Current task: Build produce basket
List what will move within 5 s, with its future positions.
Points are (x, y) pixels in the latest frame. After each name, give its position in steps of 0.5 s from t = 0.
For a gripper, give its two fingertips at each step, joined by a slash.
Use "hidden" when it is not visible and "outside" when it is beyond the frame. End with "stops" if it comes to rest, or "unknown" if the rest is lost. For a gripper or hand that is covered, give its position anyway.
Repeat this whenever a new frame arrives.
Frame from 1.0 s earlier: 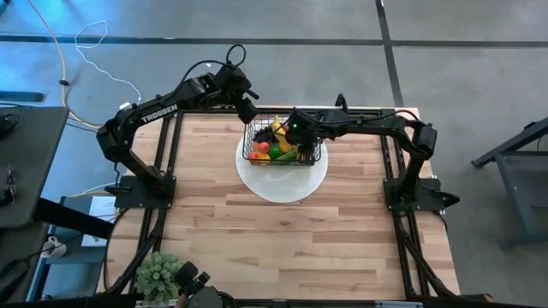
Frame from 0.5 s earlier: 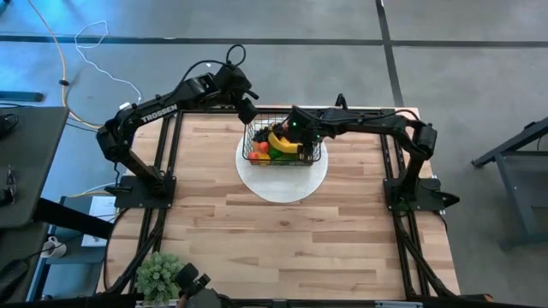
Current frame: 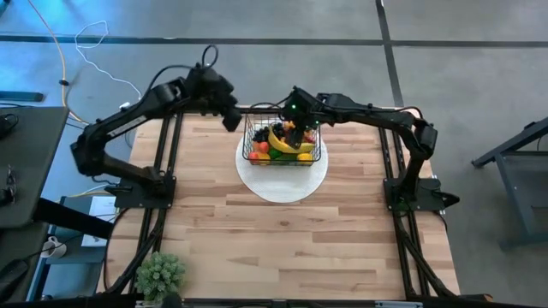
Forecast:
robot's left gripper: (238, 102)/(243, 109) (238, 134)/(241, 141) (226, 156)/(227, 164) (219, 165)/(219, 174) stops
robot's right gripper: (289, 134)/(293, 125) (272, 123)/(278, 115) (264, 116)/(271, 109) (270, 110)/(278, 104) (327, 89)/(336, 82) (355, 129)/(362, 122) (350, 156)/(354, 148) (346, 165)/(348, 157) stops

